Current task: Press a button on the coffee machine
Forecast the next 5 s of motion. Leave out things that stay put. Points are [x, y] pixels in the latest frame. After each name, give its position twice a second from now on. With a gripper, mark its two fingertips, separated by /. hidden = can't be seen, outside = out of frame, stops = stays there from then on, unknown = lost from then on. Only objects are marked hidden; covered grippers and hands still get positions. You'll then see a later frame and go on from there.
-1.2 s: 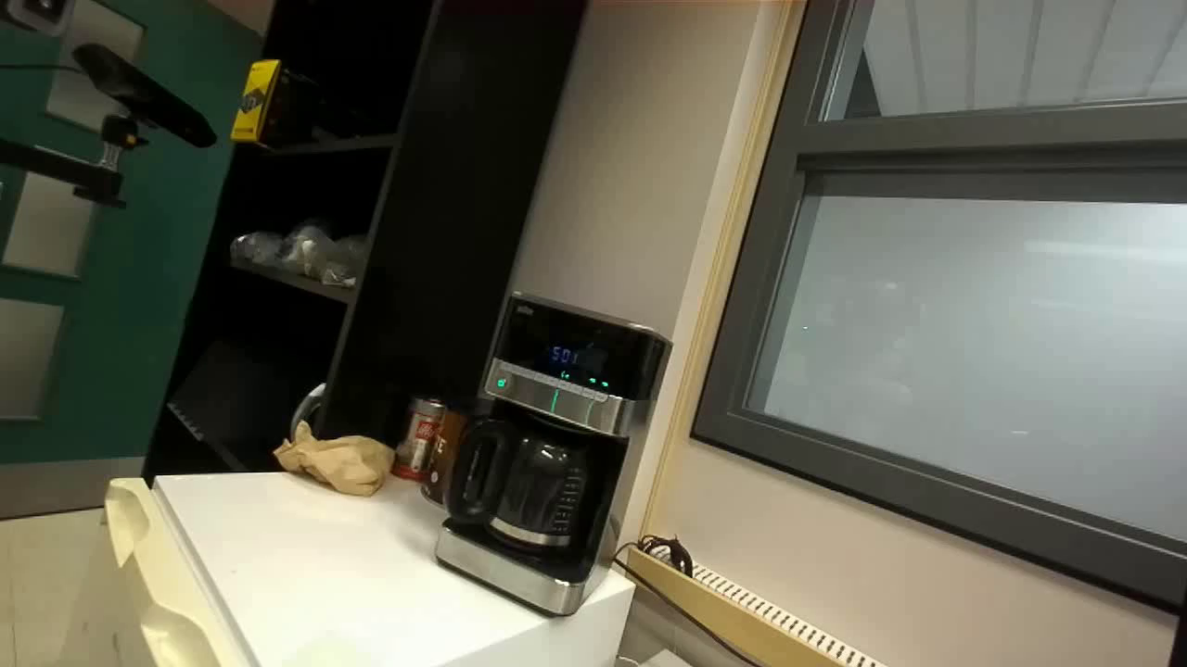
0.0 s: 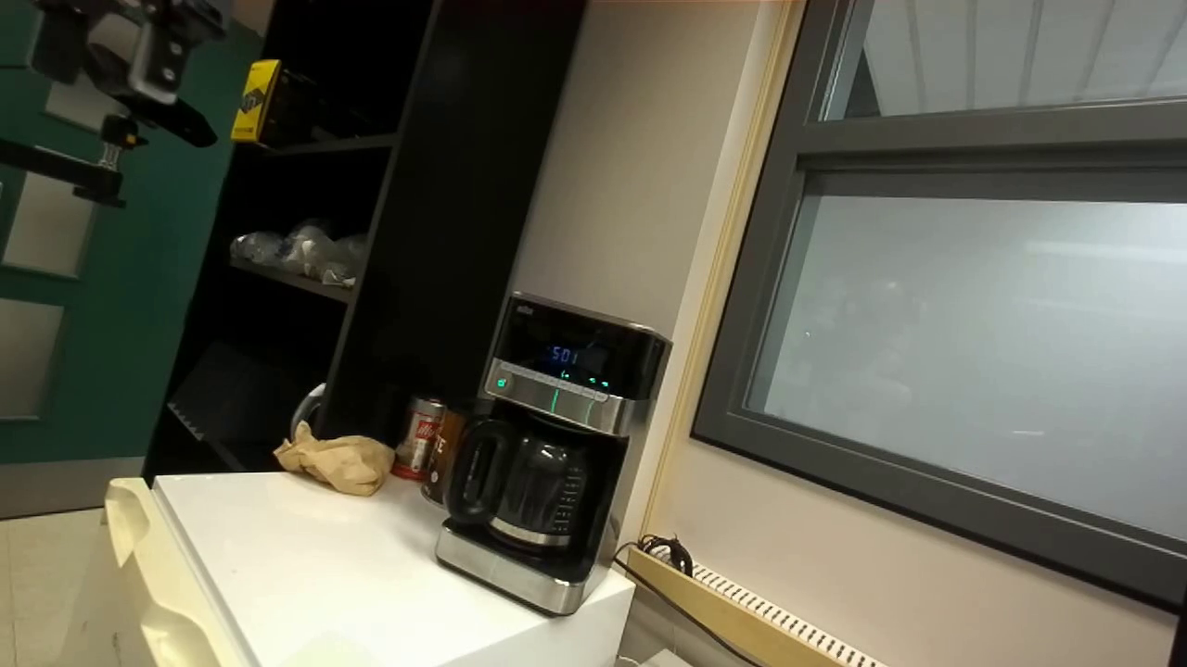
gripper: [155, 95]/[66, 81] [358, 191]/[224, 173] [507, 257]/[399, 253] [576, 305]/[551, 316] [569, 337]/[568, 338] [593, 358]/[592, 358] [604, 382]/[603, 382] [599, 391]/[598, 392] [595, 396]/[594, 396] [603, 404]/[602, 404] [610, 409]/[609, 409]

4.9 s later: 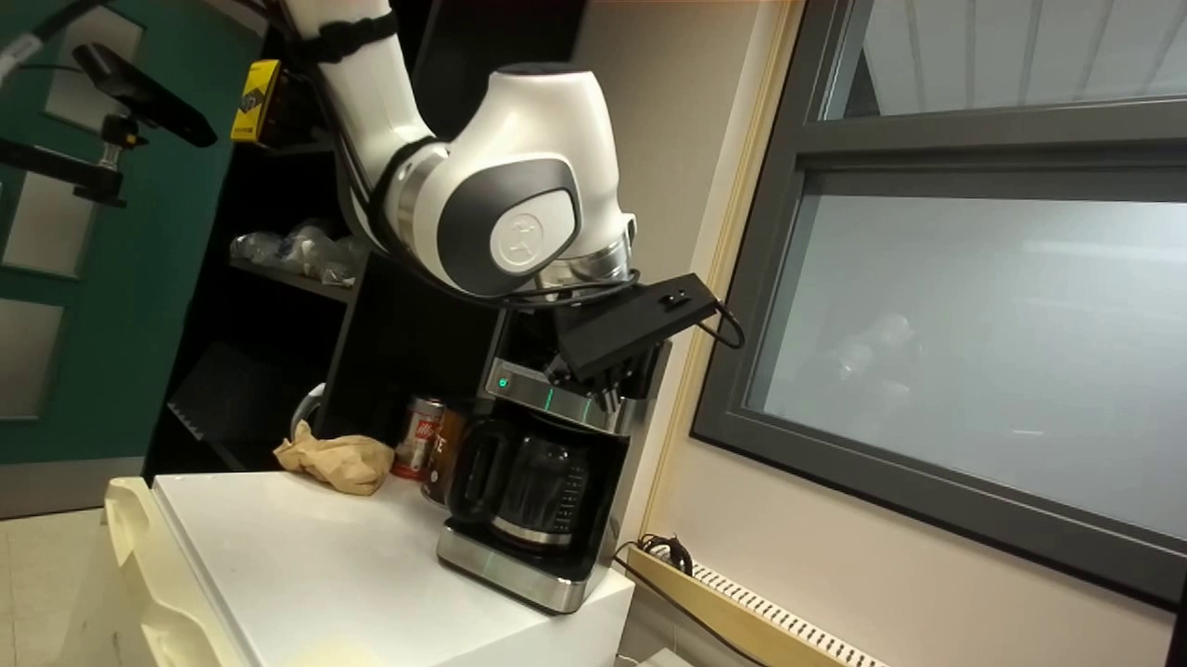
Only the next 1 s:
gripper: [610, 408]/[609, 409] [606, 409]/[606, 410] [548, 370]/[547, 370]

